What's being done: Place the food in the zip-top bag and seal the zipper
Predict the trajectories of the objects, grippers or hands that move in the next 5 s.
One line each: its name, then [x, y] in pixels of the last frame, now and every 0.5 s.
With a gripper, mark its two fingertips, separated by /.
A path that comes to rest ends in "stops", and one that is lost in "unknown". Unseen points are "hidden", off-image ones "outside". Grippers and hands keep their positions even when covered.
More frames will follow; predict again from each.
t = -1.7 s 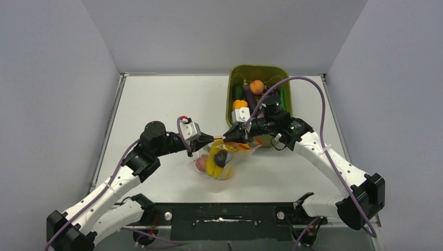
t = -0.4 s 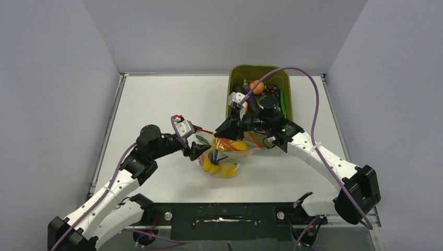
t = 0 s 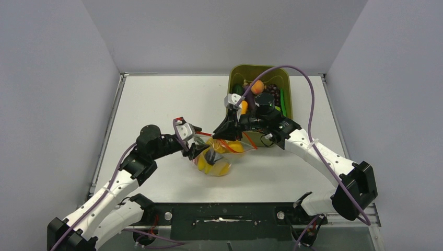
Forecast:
clear zip-top bag of food: [219, 153] [217, 157] [216, 157] [216, 155] [216, 155] [214, 155] [218, 149] [217, 148] [214, 150] [210, 155] [206, 159]
robot's left gripper: [202, 130]/[209, 144] [199, 127]/[206, 142] [203, 136]/[204, 138] [204, 139]/[204, 139] [203, 139]/[203, 139] [203, 139]/[203, 139] [199, 129]/[199, 129] [197, 123]/[197, 123] [204, 140]/[204, 140] [204, 141]/[204, 141] [202, 138]/[202, 138]
robot's right gripper: [213, 136]/[213, 135] [213, 137]/[212, 136] [210, 140]/[210, 139] [222, 144]/[223, 130] [247, 154]/[251, 139] [249, 157]/[251, 147] [250, 128]/[250, 128] [250, 122]/[250, 122] [246, 138]/[250, 129] [212, 145]/[215, 133] [207, 140]/[207, 139]

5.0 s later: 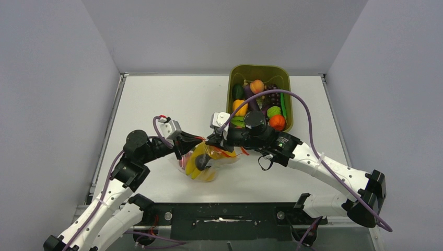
clear zip-top bag of food: [206, 159] [209, 158] [213, 153] [211, 157] [210, 159] [213, 160] [215, 160] [212, 159] [206, 156] [202, 155] [200, 155]
robot's left gripper: [202, 138]/[202, 138] [200, 140]/[200, 140] [195, 133]/[195, 134] [201, 133]/[204, 146] [209, 144]/[209, 144] [204, 142]/[204, 142] [195, 136]/[195, 136] [196, 133]/[196, 133] stops
robot's right gripper: [207, 140]/[207, 139] [211, 143]/[212, 142] [224, 141]/[225, 140] [218, 145]/[218, 144] [213, 146]/[213, 145] [215, 145]/[215, 144] [229, 145]/[229, 145] [221, 146]/[222, 138] [211, 139]/[218, 130] [210, 158]/[215, 142] [209, 157]/[215, 135]

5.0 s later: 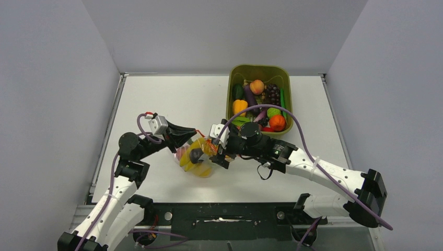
clear zip-top bag of food: [200, 155] [199, 157] [199, 158] [198, 160] [200, 159] [204, 157] [208, 155] [208, 156] [208, 156] [212, 157] [213, 158]
robot's left gripper: [196, 130]/[196, 130] [197, 132]/[197, 132] [196, 134]/[196, 134] [197, 135]/[197, 135] [198, 135]/[198, 135] [199, 137]/[199, 137] [199, 136]/[199, 136] [197, 133]/[197, 133] [194, 133]/[194, 133] [189, 123]/[191, 127] [207, 130]/[210, 145]
robot's right gripper: [210, 157]/[216, 135] [204, 154]/[208, 134] [205, 148]/[208, 135] [211, 149]/[213, 132] [209, 144]/[210, 135] [217, 133]/[218, 127] [207, 145]/[208, 134] [207, 140]/[208, 139] [215, 138]/[215, 137] [226, 141]/[226, 140] [213, 141]/[213, 140]

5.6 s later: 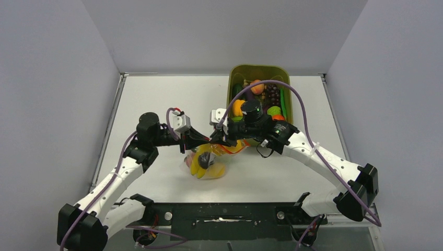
clear zip-top bag of food: [210, 158] [212, 155] [222, 151] [223, 144] [225, 142] [224, 142] [223, 141] [217, 141] [202, 142] stops
robot's left gripper: [209, 139]/[209, 139] [197, 136]/[197, 136] [185, 118]/[191, 127] [204, 140]/[209, 149] [208, 140]/[212, 144] [194, 132]/[202, 135] [191, 145]/[200, 145] [194, 136]/[194, 136] [175, 135]/[175, 135] [171, 123]/[176, 122] [181, 129]/[183, 128]
robot's right gripper: [210, 140]/[210, 139] [218, 140]/[218, 139] [224, 136]/[225, 135] [222, 123]/[226, 120] [227, 124]/[237, 117] [223, 133]/[233, 115] [220, 132]/[227, 121] [225, 126]/[227, 124] [211, 148]/[216, 143] [212, 134]/[218, 128] [208, 116]/[211, 114]

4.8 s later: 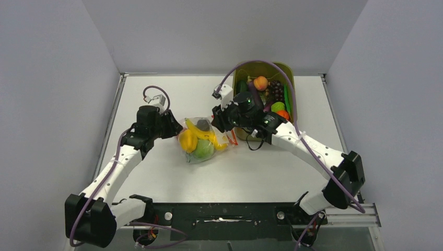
clear zip-top bag of food: [204, 139] [204, 141] [204, 142] [204, 142] [205, 142] [208, 143] [213, 143] [215, 142] [211, 142] [205, 142] [200, 143]
robot's left gripper: [177, 128]/[181, 127] [175, 137]/[179, 136] [156, 124]/[162, 121] [157, 131]/[163, 127] [169, 136]/[173, 134] [186, 143]/[190, 142] [179, 145]/[185, 143] [196, 132]/[204, 132] [190, 142]/[197, 142] [188, 140]/[195, 141] [198, 136]/[205, 147]
robot's right gripper: [213, 122]/[217, 118] [200, 119]/[203, 117] [184, 125]/[189, 121] [185, 128]/[187, 126] [185, 129]/[189, 126] [196, 127]/[201, 125] [197, 130]/[206, 125] [224, 130]/[238, 125] [232, 141]/[244, 137] [225, 140]/[225, 140] [206, 132]/[206, 132]

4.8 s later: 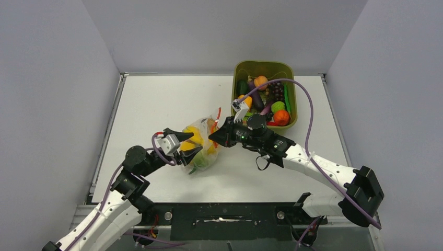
clear zip-top bag of food: [201, 143] [199, 144] [201, 147] [204, 166] [206, 170] [208, 169] [217, 161] [214, 155] [211, 153] [212, 153] [217, 155]
robot's left gripper: [195, 135]/[202, 145] [201, 134]/[207, 145] [204, 140]/[204, 140] [204, 154]/[204, 154] [205, 159]/[205, 159] [200, 149]/[202, 154] [195, 128]/[202, 141] [213, 133]/[216, 143] [217, 134]/[220, 143] [219, 139]/[219, 140] [217, 142]/[217, 143]
robot's right gripper: [211, 136]/[211, 136] [200, 131]/[200, 131] [198, 131]/[205, 128] [228, 147]/[231, 135] [239, 161]/[241, 151] [236, 155]/[236, 155] [232, 144]/[232, 144] [224, 141]/[224, 141] [222, 141]/[222, 141] [222, 141]/[222, 141] [231, 142]/[231, 142]

